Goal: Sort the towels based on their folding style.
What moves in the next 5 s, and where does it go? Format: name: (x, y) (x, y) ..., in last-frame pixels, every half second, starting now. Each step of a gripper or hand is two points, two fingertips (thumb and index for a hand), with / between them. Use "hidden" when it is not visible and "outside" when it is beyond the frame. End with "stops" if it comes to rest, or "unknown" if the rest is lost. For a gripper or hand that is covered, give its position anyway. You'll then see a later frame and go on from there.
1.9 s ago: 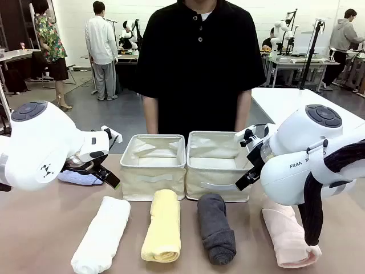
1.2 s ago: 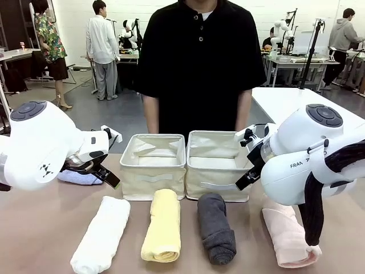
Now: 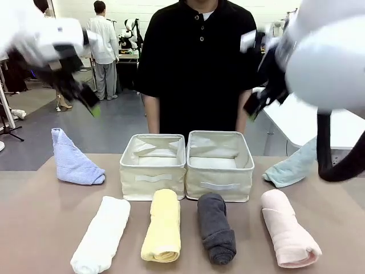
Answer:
white rolled towel: (102, 235) (102, 235) (102, 235) (102, 235) (102, 235) (102, 235) (102, 235) (101, 234) (100, 227) (99, 220) (158, 140)
hand on the left: outside outside outside outside outside (171, 133)/(167, 141) (165, 126)/(160, 137) (124, 196)/(104, 208) (122, 202)/(93, 213) (120, 207)/(82, 219) (160, 127)/(146, 137)
robot's left gripper: (98, 114)/(75, 101) (91, 100)/(67, 86) (77, 106)/(62, 96) outside outside outside outside outside outside (10, 109)/(9, 100) (28, 112)/(28, 101)
robot's right gripper: (278, 101)/(250, 116) (285, 85)/(255, 102) (294, 98)/(271, 108) (359, 85)/(359, 81) outside outside stops

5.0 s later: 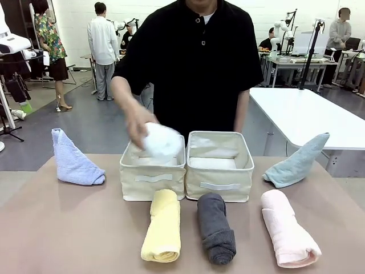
white rolled towel: (158, 140) (209, 131) (211, 140) (212, 149) (214, 158) stops
blue triangular folded towel: (74, 163) (74, 163) (74, 163) (74, 163) (74, 163) (74, 162) (74, 162) (69, 153) (57, 132) (44, 117) (23, 130)
hand on the left: (160, 127)/(146, 137) (201, 123)/(219, 127) (196, 124)/(207, 129) (191, 125)/(194, 130) (186, 126)/(182, 132) outside outside outside outside (177, 126)/(173, 135) (177, 176)/(160, 192)
robot's left gripper: (28, 112)/(28, 101) (28, 113)/(28, 102) (37, 129)/(51, 122) (44, 134)/(57, 128) (55, 137)/(65, 129) (57, 146)/(65, 140) (61, 145)/(63, 144) (58, 145)/(59, 144) (49, 129)/(51, 128) (18, 85)/(20, 84) outside

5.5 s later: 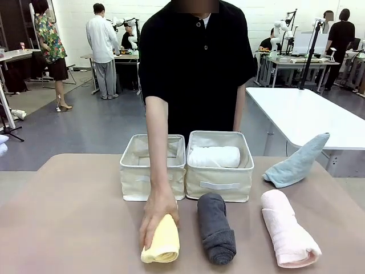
yellow rolled towel: (162, 228) (186, 192) (211, 157) (217, 161) (218, 166) stops
blue triangular folded towel: (2, 144) (14, 130) (26, 117) (58, 109) (77, 104) (103, 95) (118, 111) (133, 127) (148, 143) (148, 149) (148, 155)
hand on the left: (177, 226)/(147, 249) (200, 191)/(187, 210) (222, 157)/(227, 171) (223, 153)/(233, 166) outside outside outside outside outside outside outside
robot's left gripper: outside outside outside (51, 84)/(53, 82) (52, 83)/(55, 81) (78, 71)/(80, 69) (119, 85)/(120, 82) (127, 112)/(128, 110) (134, 123)/(134, 121) (135, 132)/(135, 131) (133, 141)/(133, 139)

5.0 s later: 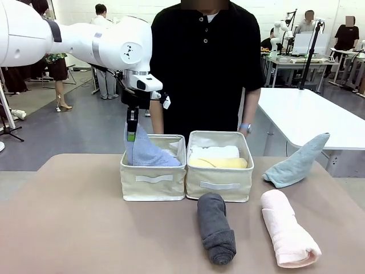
dark gray rolled towel: (216, 229) (216, 229) (216, 230) (227, 208) (226, 164) (220, 158) hidden hidden hidden hidden hidden
blue triangular folded towel: (148, 155) (147, 161) stops
hand on the right: outside (231, 119)/(226, 128) (205, 189)/(223, 210) (207, 196)/(241, 217) (217, 154)/(231, 167) (207, 154)/(210, 162) (209, 166)/(214, 173) (215, 139)/(216, 148) outside outside outside
robot's left gripper: (133, 141)/(133, 139) (135, 151)/(136, 149) (138, 160)/(140, 156) (137, 161)/(141, 153) (137, 160)/(142, 151) (137, 151)/(142, 141) (131, 132)/(137, 121) (37, 71)/(48, 59) (2, 95)/(14, 85) (9, 86)/(24, 72) (5, 86)/(20, 72)

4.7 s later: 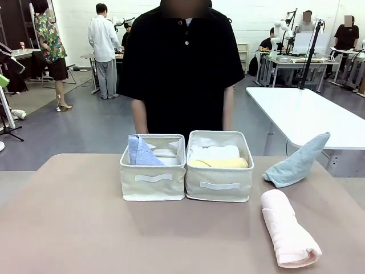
pink rolled towel: (289, 230) (289, 230) (289, 230) (289, 230) (289, 230) (267, 198) (240, 158) (219, 127) (218, 137) (218, 144) (218, 143)
hand on the right: outside outside outside (233, 125)/(236, 128) (260, 186)/(283, 195) (250, 172)/(270, 185) (231, 140)/(242, 156) (215, 117)/(220, 135) (208, 136)/(216, 148) (202, 150)/(214, 158) outside
robot's right gripper: outside outside outside outside/(362, 109) (363, 104)/(342, 118) outside outside outside outside (354, 108)/(336, 110) (353, 107)/(336, 110)

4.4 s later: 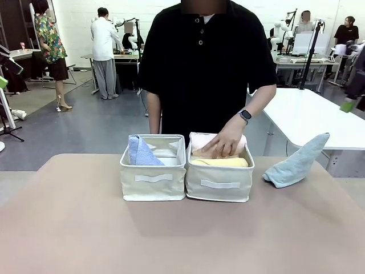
robot's right gripper: (359, 109)/(342, 111) (354, 105)/(336, 108) (353, 110)/(334, 113) (343, 121)/(326, 125) (350, 123)/(358, 130) (338, 123)/(355, 127) (337, 123)/(354, 127) (324, 118)/(338, 126) (319, 126)/(332, 135) (316, 135)/(329, 145) (315, 144)/(323, 151)

